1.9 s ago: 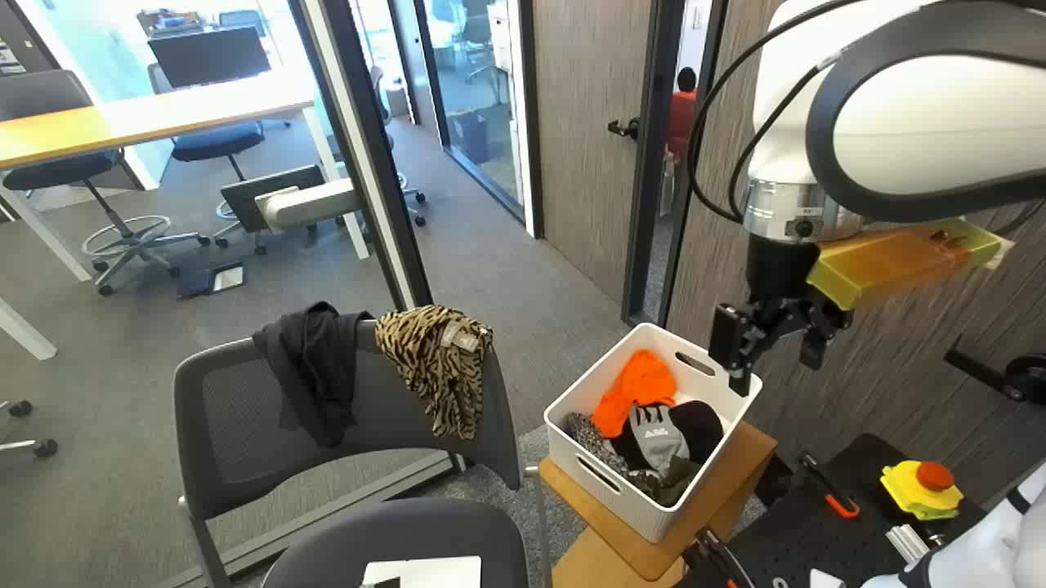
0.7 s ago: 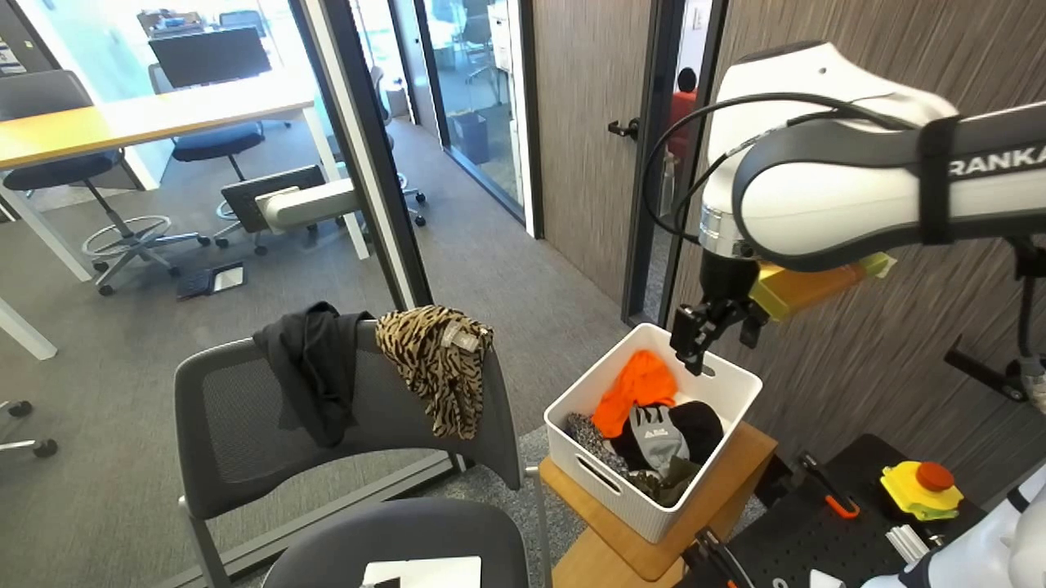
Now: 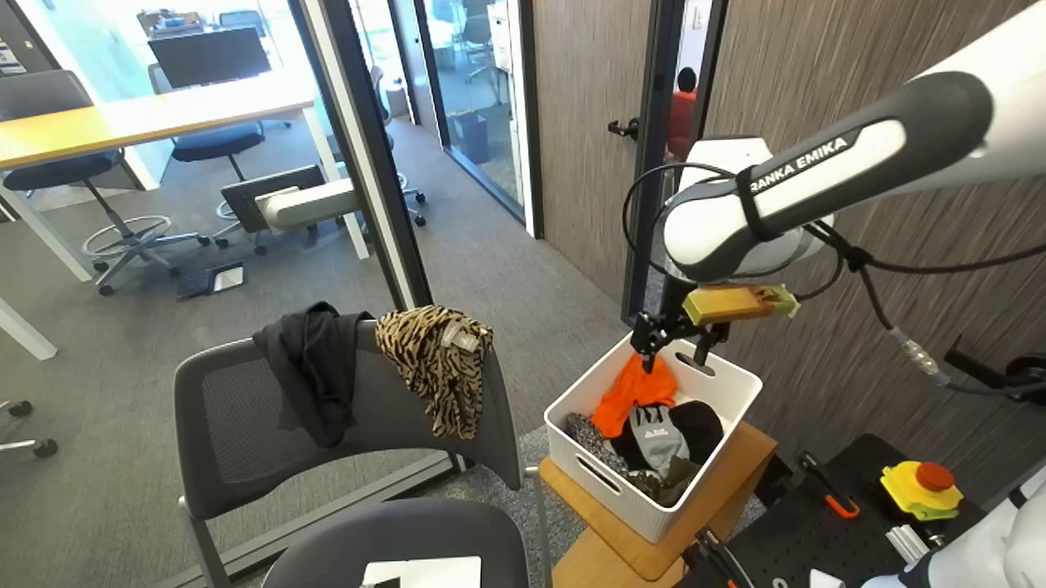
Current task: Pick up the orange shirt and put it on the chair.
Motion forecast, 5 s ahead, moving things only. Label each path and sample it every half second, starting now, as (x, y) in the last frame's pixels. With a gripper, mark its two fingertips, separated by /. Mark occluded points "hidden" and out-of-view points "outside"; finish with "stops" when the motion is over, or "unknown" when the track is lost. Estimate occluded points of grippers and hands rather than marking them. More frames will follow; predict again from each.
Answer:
gripper: (697, 362)/(649, 371) (668, 368)/(622, 364) (670, 366)/(629, 360) (668, 365)/(629, 357) (664, 372)/(627, 363) (667, 364)/(630, 355) (666, 374)/(630, 369) (669, 385)/(634, 383) (667, 389)/(632, 388) (664, 397)/(631, 395) (653, 397)/(639, 397)

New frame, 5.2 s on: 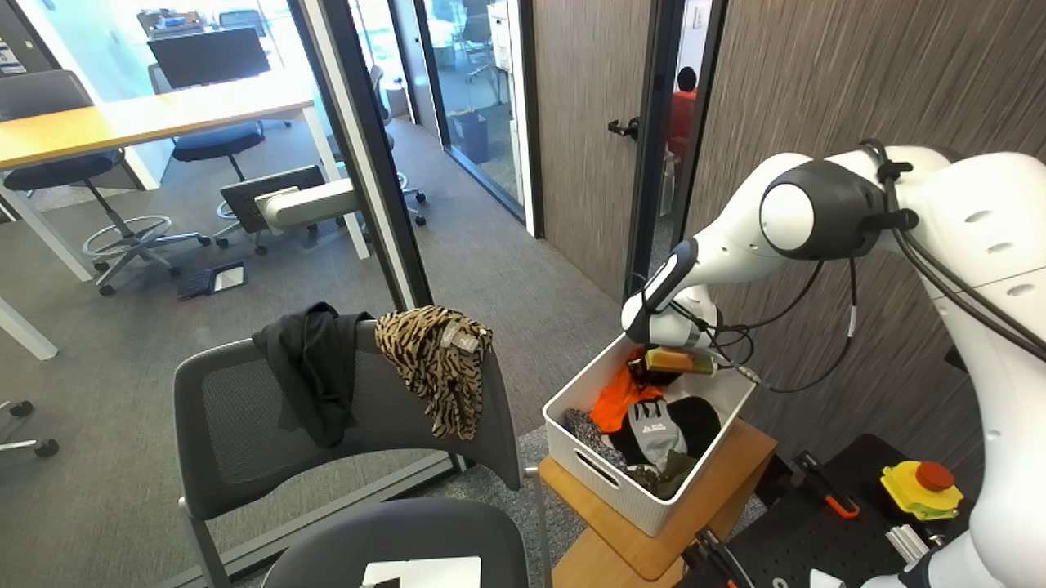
orange shirt: (628, 394) (629, 385) (631, 377) (606, 329) (565, 292) (490, 288) (443, 291) (406, 296) (388, 292) (396, 273) (392, 283)
gripper: (649, 396)/(642, 395) (644, 388)/(638, 387) (643, 354)/(637, 354) (622, 303)/(615, 304) (577, 252)/(569, 255) (498, 242)/(490, 247) (442, 254)/(434, 260) (397, 274)/(390, 282) (388, 280)/(383, 289) (406, 237)/(401, 245) (398, 262)/(395, 271)

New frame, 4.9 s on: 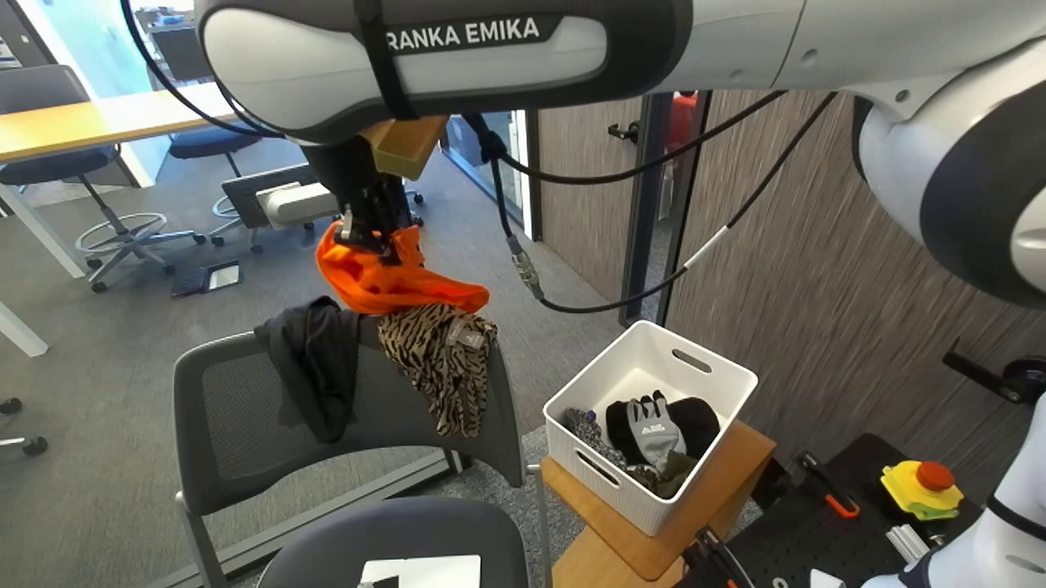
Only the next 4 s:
orange shirt: (392, 278) (391, 298) (397, 323) (404, 370) (407, 390) stops
gripper: (399, 250)/(395, 259) (405, 286)/(403, 294) (418, 290)/(417, 309) (414, 270)/(414, 317) (428, 216)/(424, 265) (540, 158)/(519, 199) (668, 191)/(647, 225) (762, 241)/(743, 277) (849, 294)/(833, 332)

